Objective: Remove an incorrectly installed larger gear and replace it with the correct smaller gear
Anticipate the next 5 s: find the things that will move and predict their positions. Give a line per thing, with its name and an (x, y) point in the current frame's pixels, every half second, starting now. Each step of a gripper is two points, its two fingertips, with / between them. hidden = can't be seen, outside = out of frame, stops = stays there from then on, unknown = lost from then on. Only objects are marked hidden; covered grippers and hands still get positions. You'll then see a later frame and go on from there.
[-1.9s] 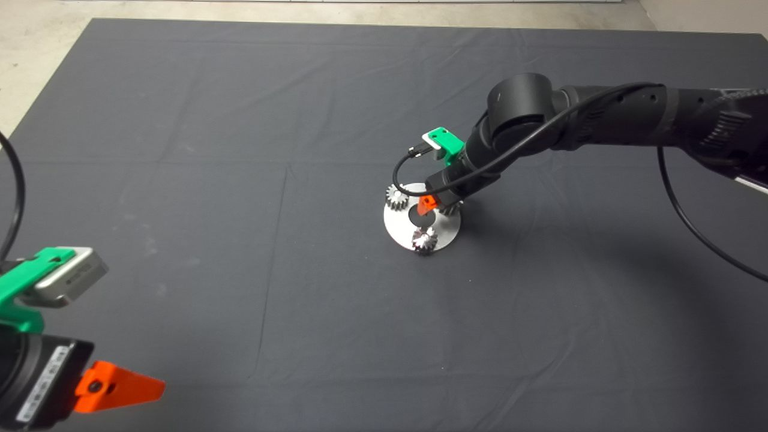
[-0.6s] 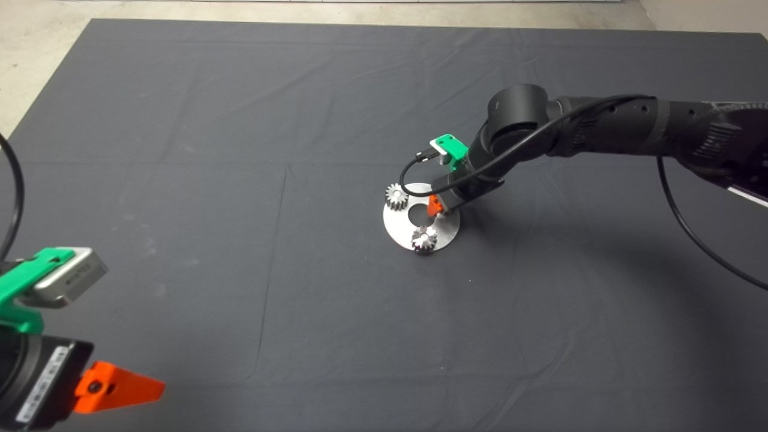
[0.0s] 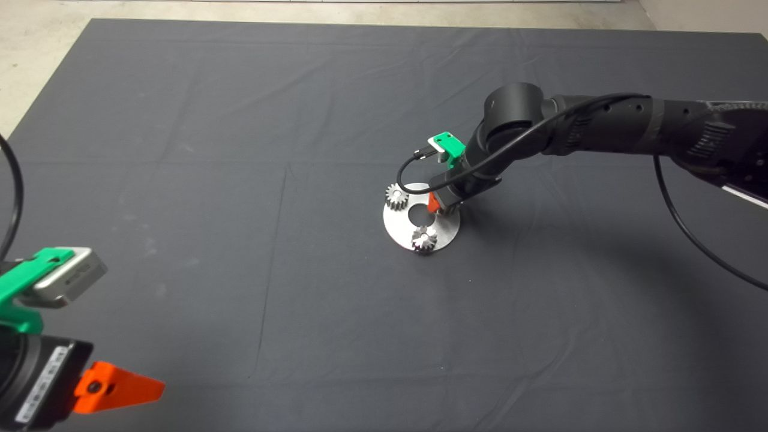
larger metal gear: (449, 204) (449, 204) (449, 204) (448, 203) (445, 200) (444, 197) (442, 184) (470, 184) (500, 191) (507, 211) (505, 223)
robot's right gripper: (434, 208)/(465, 194) (434, 207)/(461, 195) (436, 206)/(458, 196) (437, 205)/(458, 196) (434, 202)/(454, 193) (433, 202)/(453, 193) (431, 189)/(452, 179) (444, 184)/(465, 174) (491, 193)/(512, 183) (496, 216)/(516, 207) (495, 227)/(515, 217)

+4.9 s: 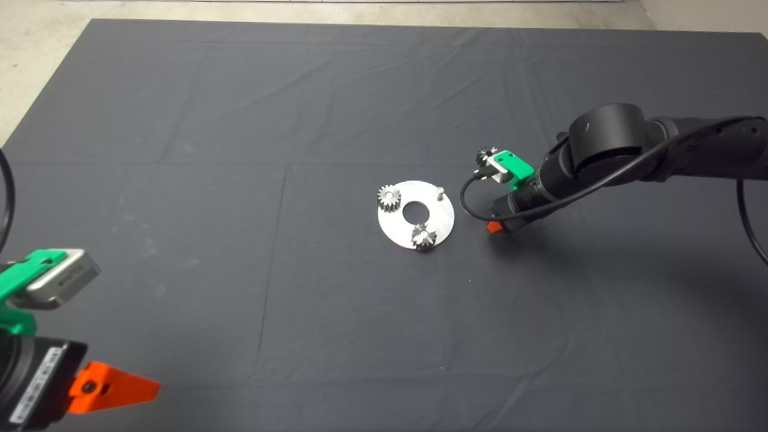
robot's left gripper: (77, 380)/(158, 387) (77, 380)/(158, 387) (77, 380)/(157, 387) (78, 379)/(158, 387) (46, 395)/(131, 388) (59, 391)/(143, 391) (59, 391)/(142, 391) (58, 392)/(142, 391) (58, 392)/(142, 391) (57, 393)/(141, 390) (50, 397)/(136, 390)
robot's right gripper: (495, 227)/(515, 217) (494, 230)/(514, 220) (494, 234)/(514, 225) (494, 233)/(515, 224) (494, 229)/(520, 219) (492, 211)/(524, 195) (491, 182)/(528, 169) (486, 153)/(528, 143) (483, 131)/(527, 120) (467, 159)/(508, 147) (468, 158)/(509, 145)

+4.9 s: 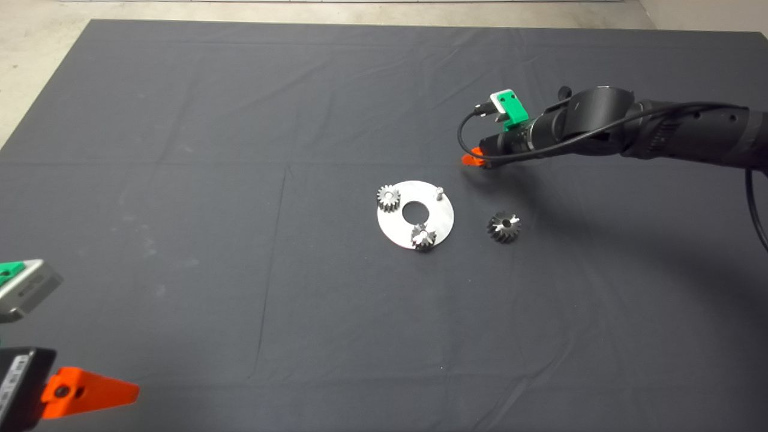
robot's right gripper: (468, 157)/(508, 144) (470, 161)/(511, 152) (476, 155)/(517, 148) (477, 163)/(513, 157) (481, 160)/(514, 154) (476, 156)/(506, 151) (479, 154)/(505, 150) (474, 152)/(498, 149) stops

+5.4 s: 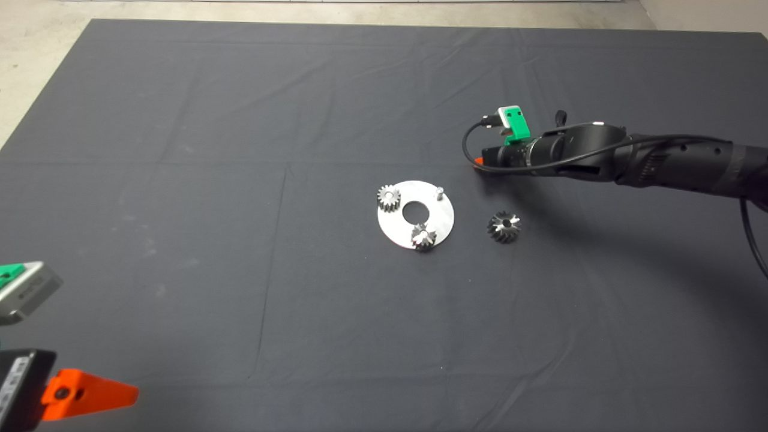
robot's left gripper: (50, 398)/(136, 391) (51, 400)/(137, 393) (48, 402)/(134, 394) (45, 405)/(132, 396) (43, 411)/(131, 402) stops
robot's right gripper: (479, 159)/(495, 157) (463, 151)/(480, 146) (433, 172)/(450, 165) (428, 183)/(444, 175) (432, 191)/(448, 182) (440, 182)/(456, 173) (435, 180)/(451, 172) (430, 183)/(446, 174) (428, 185)/(444, 177) (424, 189)/(440, 180) (429, 184)/(445, 176)

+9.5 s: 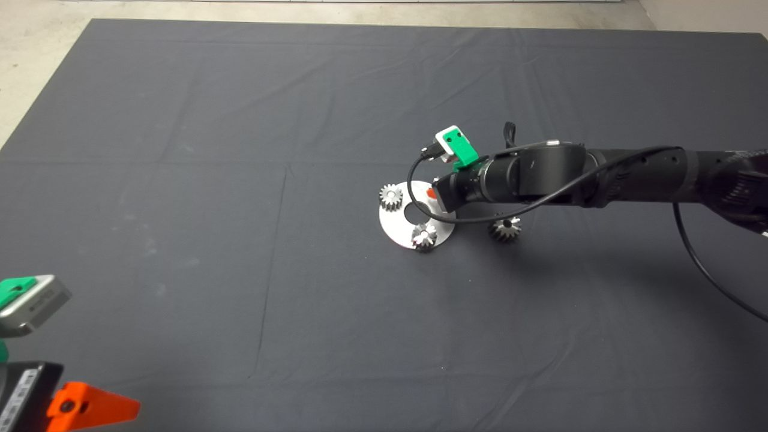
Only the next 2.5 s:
robot's right gripper: (432, 189)/(448, 180) (433, 191)/(449, 182) (433, 195)/(449, 186) (433, 195)/(450, 186) (437, 196)/(458, 184) (483, 224)/(509, 208)

